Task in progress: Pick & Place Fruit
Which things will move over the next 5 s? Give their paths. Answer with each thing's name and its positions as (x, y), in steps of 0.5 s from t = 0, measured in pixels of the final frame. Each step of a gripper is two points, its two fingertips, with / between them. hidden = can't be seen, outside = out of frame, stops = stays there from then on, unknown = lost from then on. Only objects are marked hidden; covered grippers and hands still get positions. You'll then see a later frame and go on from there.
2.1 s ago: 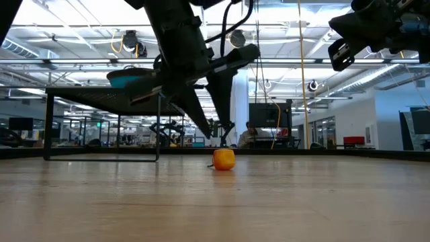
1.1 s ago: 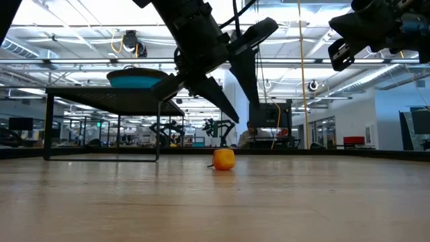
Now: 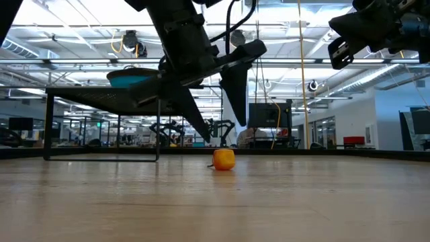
robot's left gripper: (213, 141)/(243, 125) (212, 172)/(246, 156) (208, 172)/(241, 157) (204, 172)/(234, 160) (209, 170)/(223, 165) (278, 103)/(289, 93) outside outside outside outside outside
robot's right gripper: (330, 24)/(330, 24) (329, 25)/(329, 25) (330, 29)/(330, 29) (330, 31)/(330, 31) (330, 32)/(330, 32) (330, 32)/(330, 32) (330, 33)/(330, 33) (331, 34)/(331, 34) (330, 34)/(330, 34) (330, 34)/(330, 34) (318, 43)/(318, 43)

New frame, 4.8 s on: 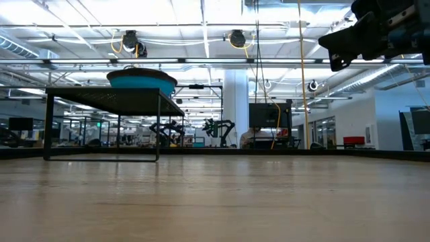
small orange fruit: hidden hidden (168, 38) (155, 61) hidden hidden hidden hidden hidden hidden hidden
robot's left gripper: outside outside/(187, 1) (167, 44)/(172, 43) (158, 67)/(164, 65) (152, 77)/(158, 76) (153, 81)/(158, 81) (147, 80)/(160, 78) (156, 42)/(170, 31) (157, 15)/outside (141, 21)/(168, 6) (109, 59)/(148, 52)
robot's right gripper: (320, 41)/(320, 41) (318, 43)/(318, 43) (318, 43)/(318, 43) (318, 43)/(318, 43) (318, 43)/(318, 43) (318, 43)/(318, 43) (318, 43)/(318, 43) (318, 43)/(318, 43) (318, 43)/(318, 43) (320, 53)/(320, 53) (320, 51)/(320, 51)

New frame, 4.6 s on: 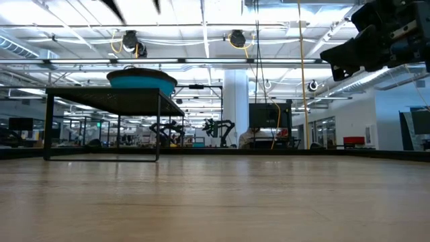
robot's left gripper: (130, 28)/(160, 15) (113, 67)/(151, 58) (111, 85)/(153, 77) outside/(59, 78) outside/(50, 111) outside/(2, 140) outside outside outside outside/(11, 183) (16, 177)/(19, 177)
robot's right gripper: (321, 56)/(321, 56) (320, 51)/(320, 51) (320, 52)/(320, 52) (320, 52)/(320, 52) (320, 51)/(320, 51) (320, 51)/(320, 51) (320, 51)/(320, 51) (320, 51)/(320, 51) (320, 50)/(320, 50) (319, 44)/(319, 44) (319, 44)/(319, 44)

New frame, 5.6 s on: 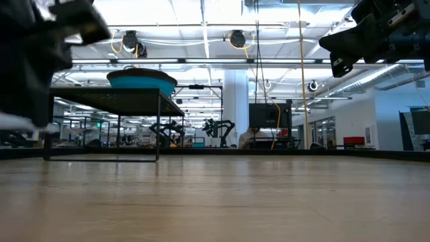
grey knife: (24, 124) hidden (165, 1) (138, 21) (125, 43) (131, 58) (123, 75) (119, 80) (124, 87) (125, 87) hidden
robot's left gripper: (36, 139)/(40, 138) (119, 17)/(122, 14) outside (138, 29)/(138, 28) (122, 50)/(122, 50) (127, 58)/(125, 58) (107, 75)/(105, 75) (107, 81)/(105, 81) (114, 89)/(112, 89) (109, 95)/(108, 95) (112, 96)/(110, 96)

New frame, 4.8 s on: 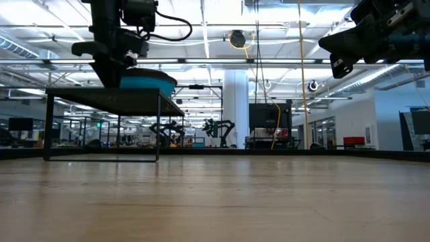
robot's left gripper: (113, 96)/(111, 96) (109, 96)/(107, 96) (108, 96)/(107, 96) (110, 96)/(105, 96) (111, 74)/(106, 73) (147, 15)/(147, 11) outside (111, 4)/(111, 3) (86, 14)/(86, 13) (98, 47)/(98, 47) (97, 64)/(97, 64)
robot's right gripper: (319, 44)/(319, 44) (319, 44)/(319, 44) (319, 44)/(319, 44) (319, 43)/(319, 43) (319, 43)/(319, 43) (319, 43)/(319, 43) (319, 44)/(319, 44) (319, 44)/(319, 44) (319, 45)/(319, 45) (319, 48)/(319, 48) (321, 20)/(321, 20)

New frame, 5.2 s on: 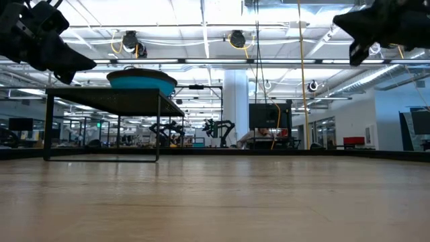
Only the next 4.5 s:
robot's left gripper: (96, 66)/(96, 66) (96, 68)/(96, 67) (101, 64)/(101, 64) (105, 68)/(104, 67) stops
robot's right gripper: (331, 17)/(331, 17) (349, 44)/(349, 44) (351, 57)/(351, 57) stops

